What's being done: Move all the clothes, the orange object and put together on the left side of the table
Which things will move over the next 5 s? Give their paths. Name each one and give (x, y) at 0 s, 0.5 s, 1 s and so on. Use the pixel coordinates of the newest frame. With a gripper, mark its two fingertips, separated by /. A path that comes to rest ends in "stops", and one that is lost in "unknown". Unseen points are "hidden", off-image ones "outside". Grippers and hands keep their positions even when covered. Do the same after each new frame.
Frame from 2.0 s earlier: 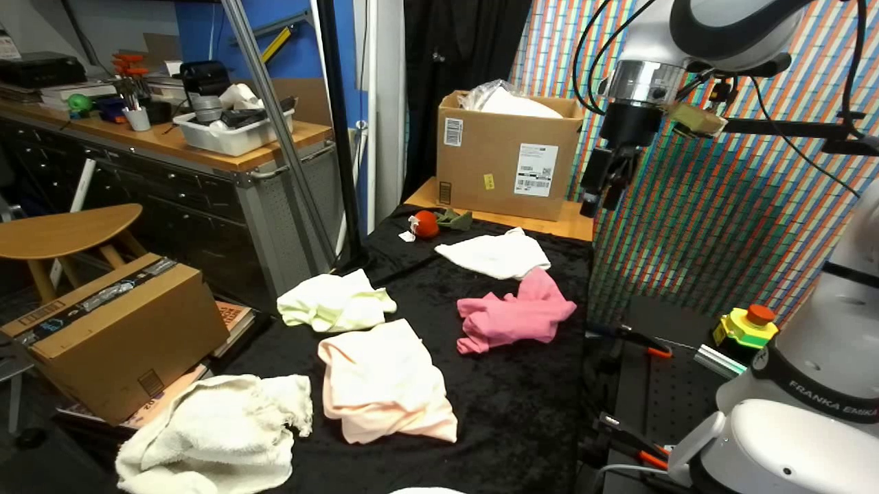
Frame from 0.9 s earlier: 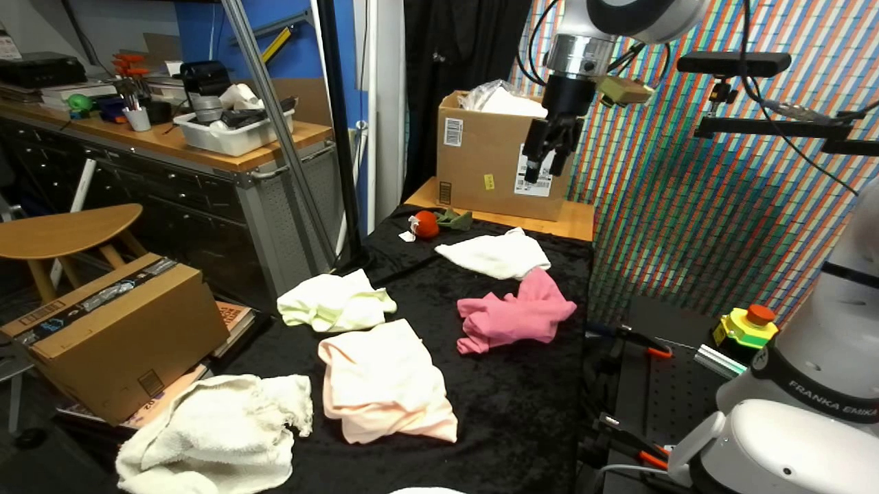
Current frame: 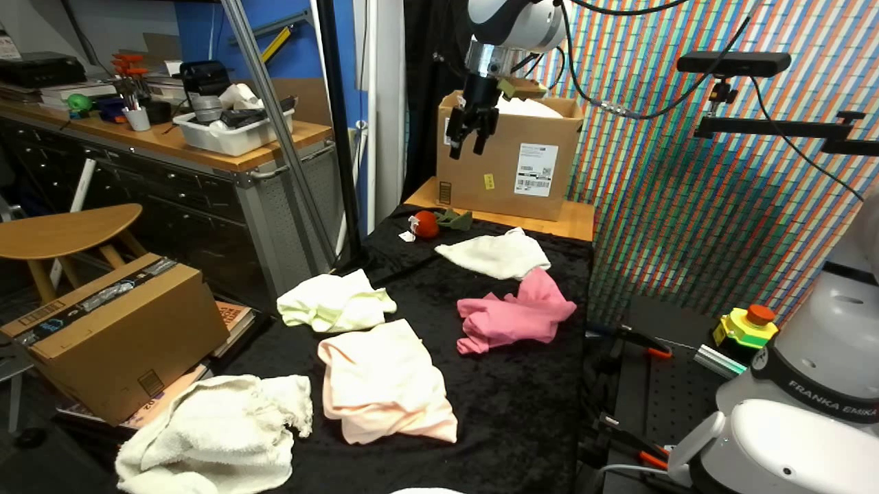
gripper: (478, 153)/(456, 158) (459, 166)/(438, 172) (442, 173)/(421, 179) (435, 184)/(413, 191) (434, 201)/(411, 206) (437, 208)/(413, 213) (443, 212)/(419, 219) (445, 215)/(420, 222) (443, 225)/(419, 231) (438, 228)/(427, 231) (436, 227)/(432, 228)

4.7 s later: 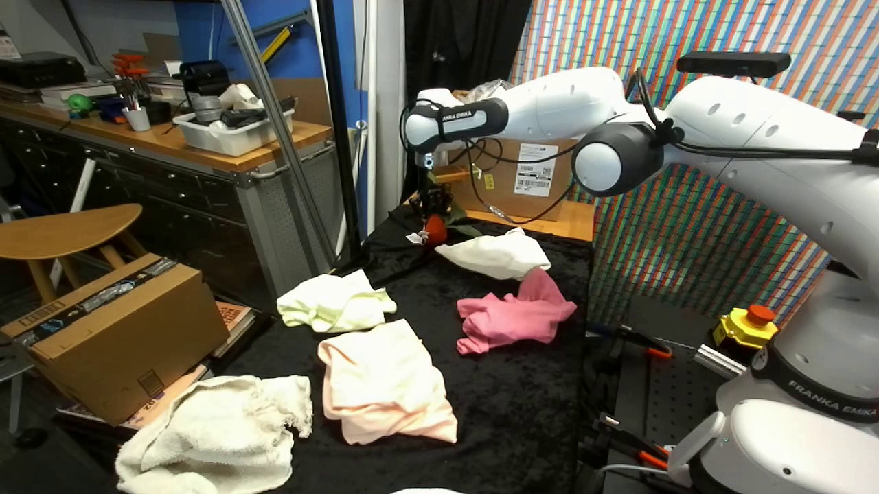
orange plush radish with green leaves: (445, 229) (443, 223) (437, 212) (435, 214) (437, 226) (456, 229) (480, 235) (508, 245) (532, 261) (520, 272) (498, 309)
gripper: (436, 228)/(430, 229) (436, 225)/(432, 226) (431, 206)/(427, 207) (420, 211)/(416, 212) (428, 225)/(424, 226) (449, 228)/(445, 229) (474, 230)/(470, 232) (499, 242)/(497, 244) (527, 262)/(526, 265) (509, 271)/(508, 273) (483, 307)/(482, 310)

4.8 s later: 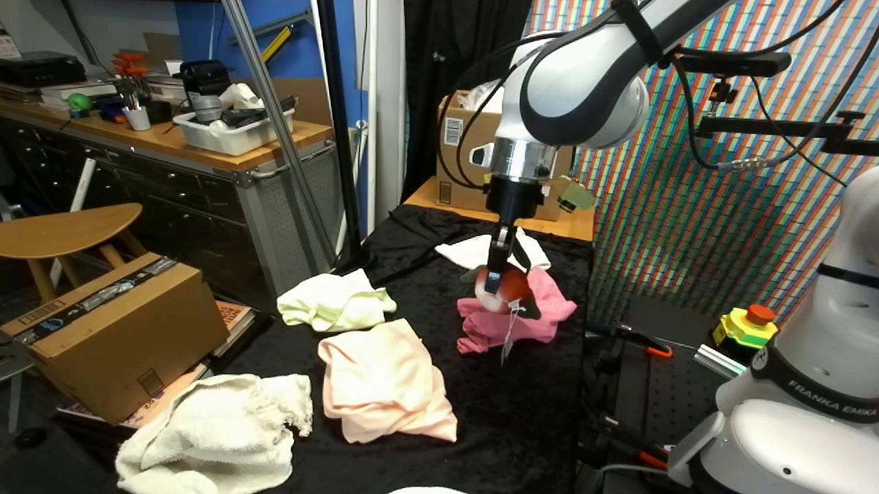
orange plush radish with green leaves: (504, 287) (490, 342) (486, 410) (454, 453) (445, 467) (437, 463) (430, 450) stops
gripper: (492, 288)/(491, 291) (481, 341)/(480, 345) (472, 410)/(472, 418) (438, 457)/(436, 467) (423, 471)/(418, 490) (415, 442)/(396, 490) (410, 390)/(384, 433) (422, 321)/(394, 349) (460, 266)/(433, 283) (496, 228)/(469, 237) (502, 216)/(475, 221)

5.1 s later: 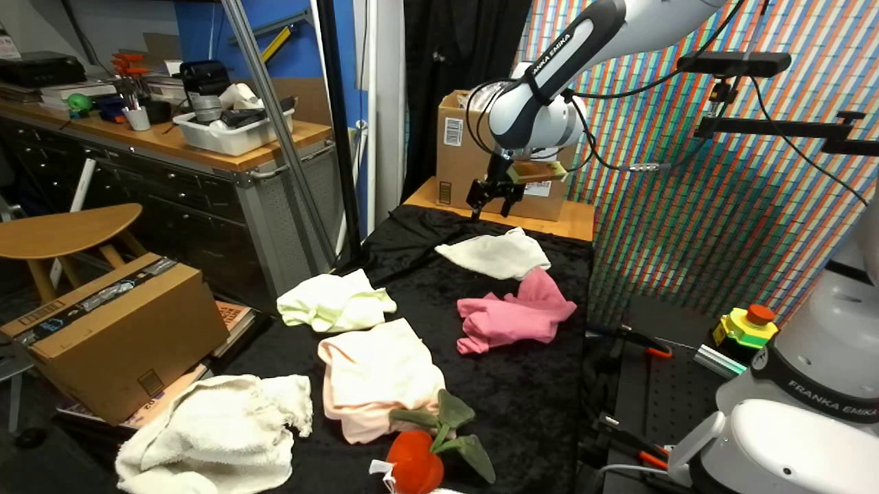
white cloth: (497, 255) (497, 255) (497, 255) (497, 255) (497, 255) (495, 256) (494, 257) (492, 259) (490, 261) (486, 265) (472, 272)
gripper: (503, 215)/(476, 220) (518, 220)/(493, 224) (524, 235)/(498, 238) (527, 244)/(501, 246) (522, 249)/(497, 251) (513, 250)/(489, 251) (511, 248)/(487, 248) (503, 250)/(491, 250) (499, 254)/(497, 254) (494, 254)/(493, 254) (478, 258)/(477, 258)

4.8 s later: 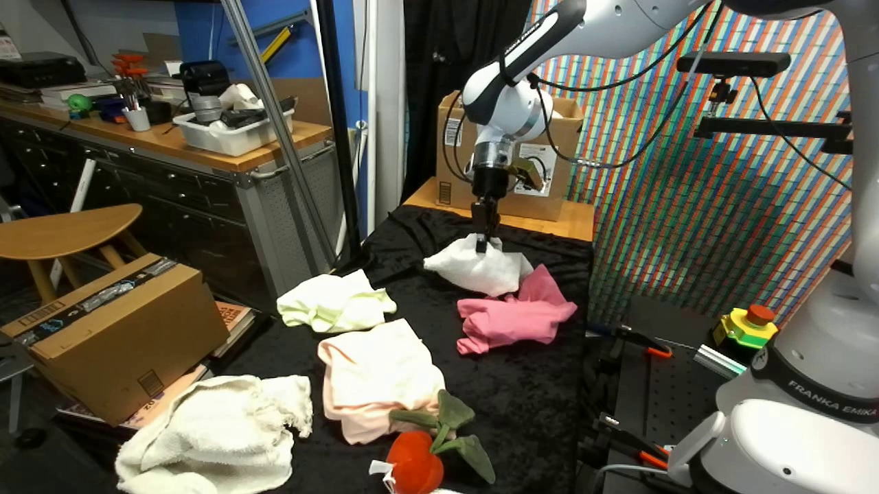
white cloth: (479, 266) (461, 280) (446, 297) (431, 313) (416, 329) (405, 330) (403, 350) (406, 386) (408, 419) stops
gripper: (485, 254)/(483, 253) (467, 270)/(466, 269) (450, 290)/(450, 290) (421, 311)/(420, 312) (403, 315)/(402, 316) (400, 299)/(399, 300) (407, 301)/(407, 302) (416, 330)/(416, 337) (421, 316)/(418, 334) (454, 303)/(442, 319) (472, 308)/(456, 325)

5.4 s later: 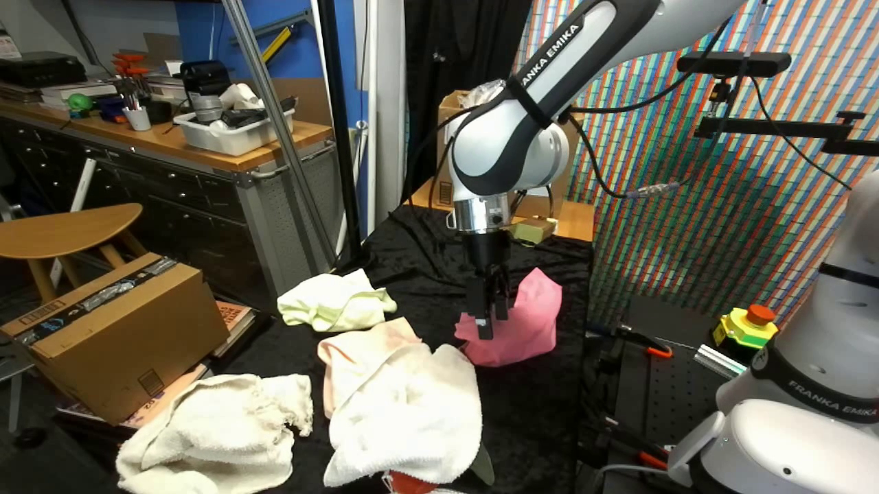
gripper: (502, 318)/(488, 337) (533, 321)/(525, 346) (528, 313)/(523, 340) (512, 309)/(505, 337) (504, 315)/(496, 344) (506, 328)/(499, 359) (502, 328)/(495, 360) (497, 322)/(487, 353) (495, 326)/(487, 348) (498, 338)/(496, 345) (505, 328)/(504, 335)

